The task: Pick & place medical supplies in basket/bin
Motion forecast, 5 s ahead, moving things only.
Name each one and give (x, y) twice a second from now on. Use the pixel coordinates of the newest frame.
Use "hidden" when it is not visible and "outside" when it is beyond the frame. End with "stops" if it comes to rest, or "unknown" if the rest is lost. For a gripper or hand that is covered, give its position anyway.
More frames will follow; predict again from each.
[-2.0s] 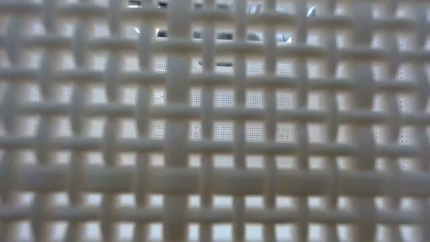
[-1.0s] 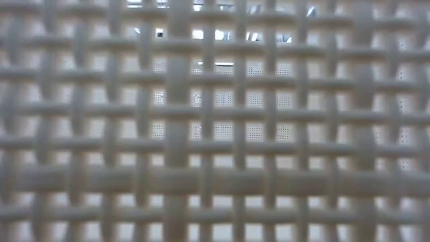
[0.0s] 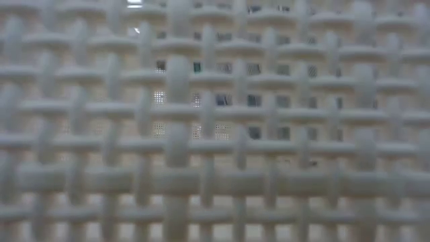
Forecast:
dark medical supply packet: (275, 84) (215, 121) stops

